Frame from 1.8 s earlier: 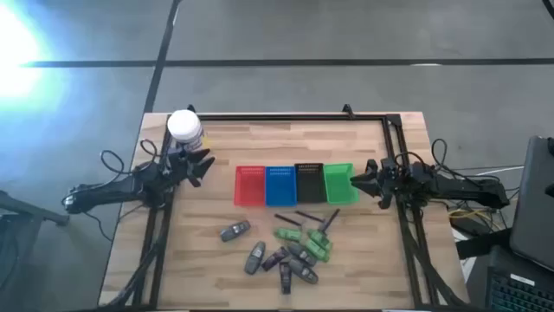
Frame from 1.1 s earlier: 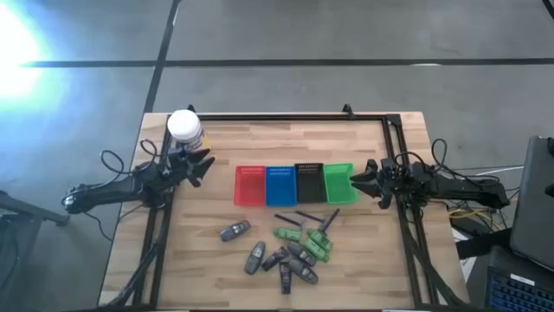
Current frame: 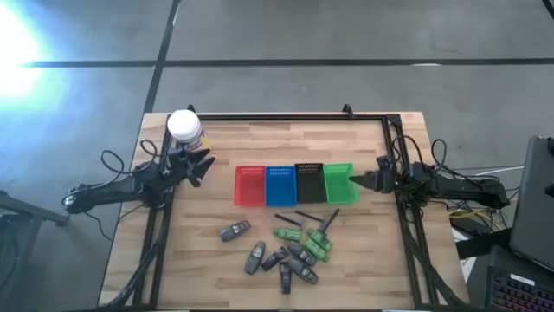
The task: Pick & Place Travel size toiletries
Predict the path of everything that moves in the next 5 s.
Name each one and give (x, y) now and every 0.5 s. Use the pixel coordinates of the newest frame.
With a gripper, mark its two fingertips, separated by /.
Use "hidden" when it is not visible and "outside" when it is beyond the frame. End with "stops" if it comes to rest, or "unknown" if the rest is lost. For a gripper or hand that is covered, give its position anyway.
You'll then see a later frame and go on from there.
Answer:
black disposable razor: (329, 222) (329, 222) (329, 222) (329, 222) (329, 222) (329, 222) (329, 222) hidden hidden (343, 188) (342, 185)
robot's right gripper: (351, 178)/(349, 178) (355, 185)/(352, 186) (352, 222)/(357, 225) (340, 232)/(353, 235) (333, 230)/(346, 234) (329, 220)/(341, 225) (331, 221)/(341, 225) (326, 227)/(329, 228) (332, 226)/(332, 226) (341, 190)/(342, 190) (340, 188)/(345, 187)

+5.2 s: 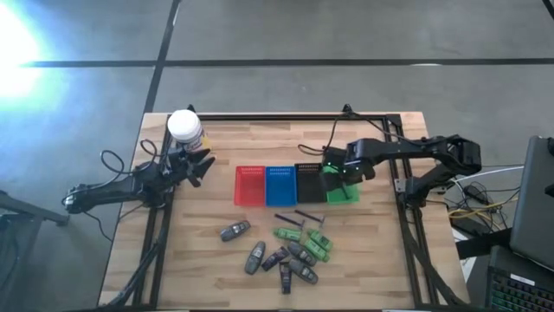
black disposable razor: (310, 217) (310, 217) hidden hidden hidden hidden (338, 185) (332, 186) stops
robot's right gripper: (335, 188)/(344, 186) (322, 218)/(324, 207) (311, 224)/(313, 215) (311, 224)/(313, 215) (313, 222)/(314, 219) (318, 224)/(318, 224) (338, 186)/(339, 185) (331, 185)/(339, 185) (308, 213)/(313, 203) (288, 226)/(291, 217) (289, 225)/(292, 218)

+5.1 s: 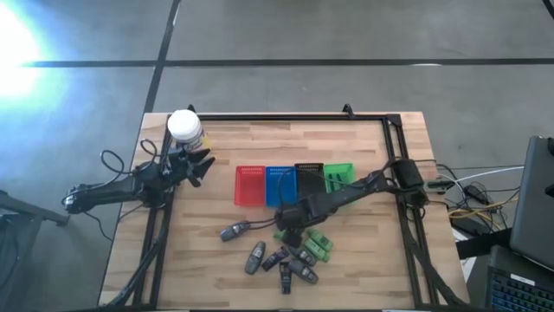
robot's left gripper: (210, 151)/(215, 159) (210, 151)/(215, 159) (210, 151)/(215, 159) (210, 151)/(215, 159) (210, 151)/(215, 159) (210, 151)/(215, 159) (211, 154)/(213, 155) (216, 166)/(220, 171) (222, 188)/(226, 201) (224, 215)/(229, 230) (230, 225)/(236, 245)
robot's right gripper: (292, 224)/(294, 219) (295, 222)/(295, 222) (318, 209)/(318, 209) (337, 187)/(338, 187) (328, 187)/(340, 186) (321, 207)/(332, 199) (325, 242)/(331, 230) (324, 249)/(332, 235) (330, 247)/(337, 233) (334, 246)/(341, 229) (340, 249)/(347, 230)

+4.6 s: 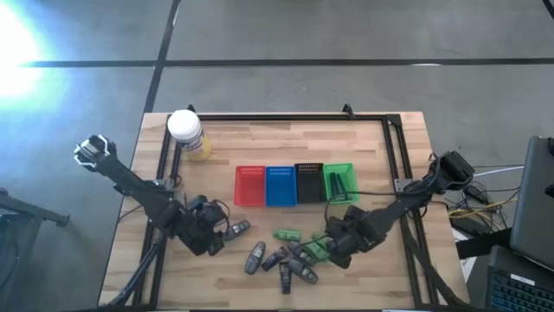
gray deodorant stick: (235, 231) (236, 230) (238, 229) (239, 218) (240, 189) (246, 186) (249, 188) stops
gray deodorant stick: (255, 258) (255, 258) (255, 258) (255, 258) (255, 258) (255, 258) (255, 258) (256, 258) (259, 257) (262, 246) (255, 204)
robot's left gripper: (224, 219)/(230, 234) (231, 225)/(237, 245) (234, 226)/(240, 246) (236, 233)/(239, 245) (239, 197)/(247, 201) (243, 186)/(254, 188) (248, 201)/(260, 212) (242, 244)/(258, 256) (250, 257)/(265, 271) (251, 254)/(260, 262) (248, 191)/(260, 195)

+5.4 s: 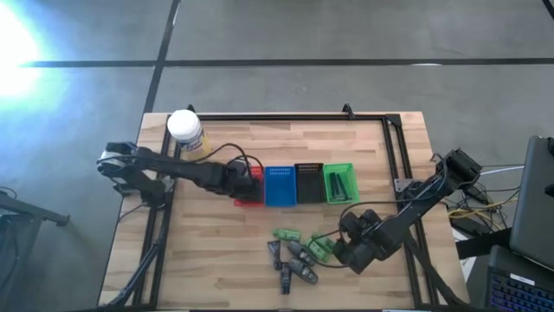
small green bottle: (325, 244) (325, 244) (325, 244) (324, 239) (322, 224) (313, 193) (307, 185) stops
small green bottle: (316, 250) (316, 250) (316, 250) (316, 250) (315, 249) (314, 249) (314, 249) (314, 249) (314, 249) (319, 231) (317, 180)
robot's left gripper: (239, 187)/(253, 191) (256, 198)/(268, 208) (258, 232)/(264, 249) (252, 233)/(257, 250) (241, 230)/(246, 245) (237, 215)/(243, 227) (238, 212)/(243, 225) (242, 211)/(246, 225) (241, 211)/(246, 225) (241, 211)/(245, 225) (244, 207)/(248, 222)
robot's right gripper: (338, 239)/(350, 227) (339, 244)/(351, 230) (331, 249)/(339, 234) (326, 252)/(332, 239) (325, 242)/(327, 236) (313, 196)/(318, 194) (306, 194)/(317, 190) (324, 253)/(330, 238) (314, 256)/(321, 243) (319, 239)/(323, 234) (312, 186)/(319, 184)

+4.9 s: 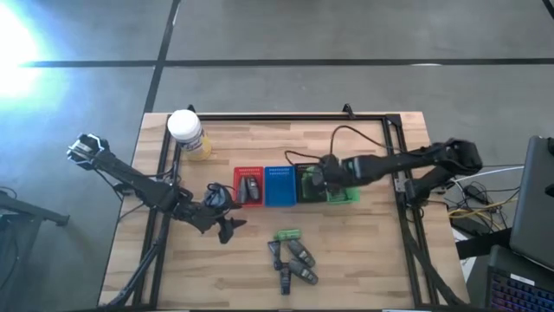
small green bottle: (287, 235) (287, 235) (288, 235) (290, 234) (291, 235) (290, 228) (296, 220) (299, 214) (298, 210) (308, 186) (309, 182)
robot's left gripper: (243, 207)/(247, 221) (252, 217)/(253, 233) (280, 231)/(280, 247) (285, 227)/(287, 242) (290, 230)/(291, 243) (289, 226)/(290, 235) (290, 215)/(291, 225) (295, 210)/(296, 221) (294, 205)/(296, 216) (284, 198)/(288, 212) (266, 213)/(270, 227)
robot's right gripper: (312, 187)/(319, 186) (309, 191)/(321, 186) (326, 223)/(339, 212) (330, 226)/(341, 217) (330, 226)/(342, 217) (323, 238)/(331, 228) (306, 227)/(312, 219) (301, 219)/(309, 212) (301, 210)/(304, 207) (311, 188)/(315, 186) (315, 177)/(321, 173)

